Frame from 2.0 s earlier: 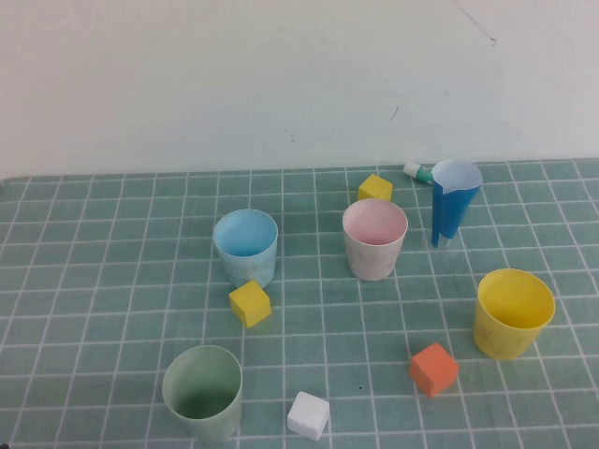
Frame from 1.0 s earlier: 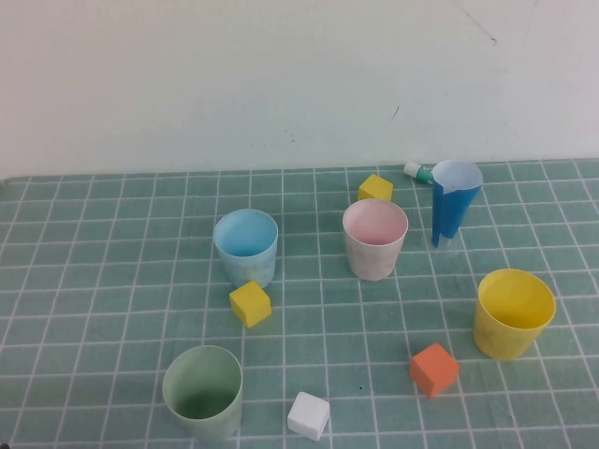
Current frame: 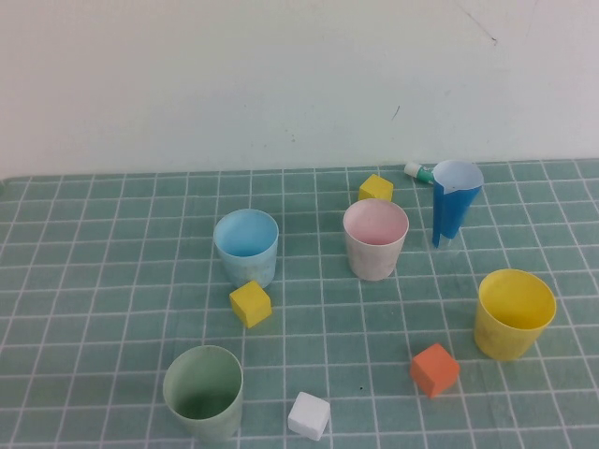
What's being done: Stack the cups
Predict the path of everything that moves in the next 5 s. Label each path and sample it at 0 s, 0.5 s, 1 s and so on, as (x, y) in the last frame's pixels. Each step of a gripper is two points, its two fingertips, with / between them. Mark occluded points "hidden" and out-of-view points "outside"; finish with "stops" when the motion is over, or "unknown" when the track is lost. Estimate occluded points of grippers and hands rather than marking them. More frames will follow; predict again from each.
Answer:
green cup: (203, 393) (203, 393) (203, 393) (203, 393) (216, 322) (228, 251) (239, 198) (239, 219) (246, 234) stops
yellow cup: (513, 313) (513, 313) (513, 313) (513, 313) (513, 313) (513, 313) (513, 313) (513, 313) (513, 313) (513, 313) (502, 301)
robot's left gripper: outside outside outside (115, 363)/(115, 363) (143, 359)/(192, 378) (192, 351)/(193, 351) (219, 173)/(220, 173) (216, 196)/(220, 198) (164, 130)/(165, 131) (77, 170)/(78, 170) (64, 286)/(65, 286)
robot's right gripper: outside outside outside outside outside outside outside outside outside (573, 277)/(577, 271) (529, 300)/(552, 266)

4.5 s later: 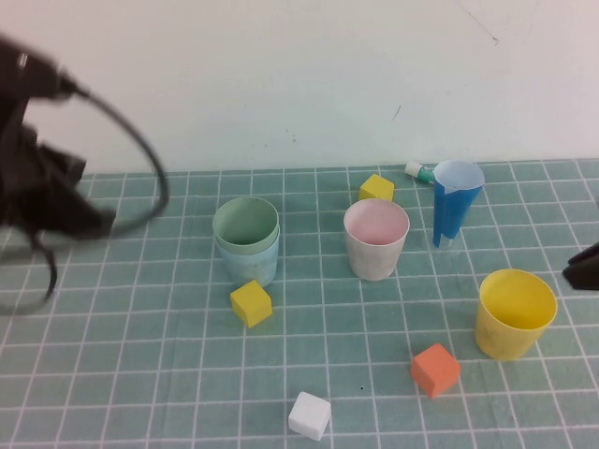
yellow cup: (513, 313) (502, 301) (491, 288) (386, 163) (385, 199) (374, 229) (374, 229) (367, 217) (354, 198) (334, 183) (289, 189)
pink cup: (374, 239) (374, 239) (374, 239) (374, 239) (374, 239) (374, 239) (374, 239) (366, 227) (353, 208) (333, 194) (288, 199)
robot's left gripper: (77, 170)/(78, 170) (64, 286)/(65, 286) (6, 323)/(6, 323) outside outside (3, 335)/(3, 335) stops
robot's right gripper: (573, 277)/(577, 271) (529, 300)/(552, 266) (513, 294)/(514, 291) (394, 139)/(395, 137) (388, 180)/(389, 178) (383, 199)/(389, 181) (343, 233)/(343, 206) (354, 242)/(356, 215) (357, 264)/(359, 250) (306, 181)/(307, 175) (232, 202)/(232, 196)

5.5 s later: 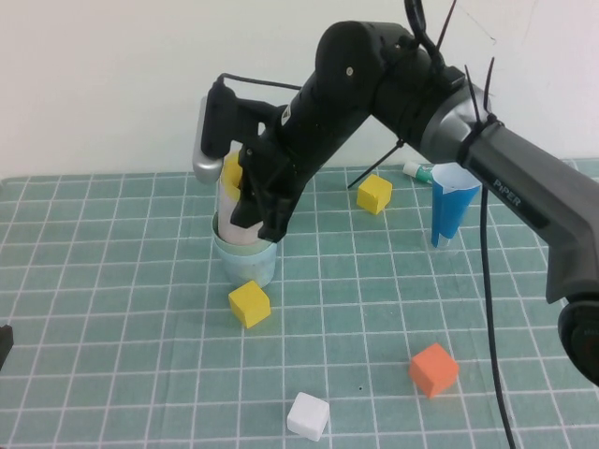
yellow cup: (244, 194) (244, 217) stops
pink cup: (243, 205) (245, 226) stops
robot's left gripper: (2, 334)/(2, 334) (2, 334)/(2, 334) (4, 332)/(4, 332) outside outside (1, 411)/(1, 411) (2, 434)/(3, 434) outside stops
robot's right gripper: (237, 222)/(238, 211) (266, 147)/(268, 122) outside outside outside outside outside outside outside outside outside

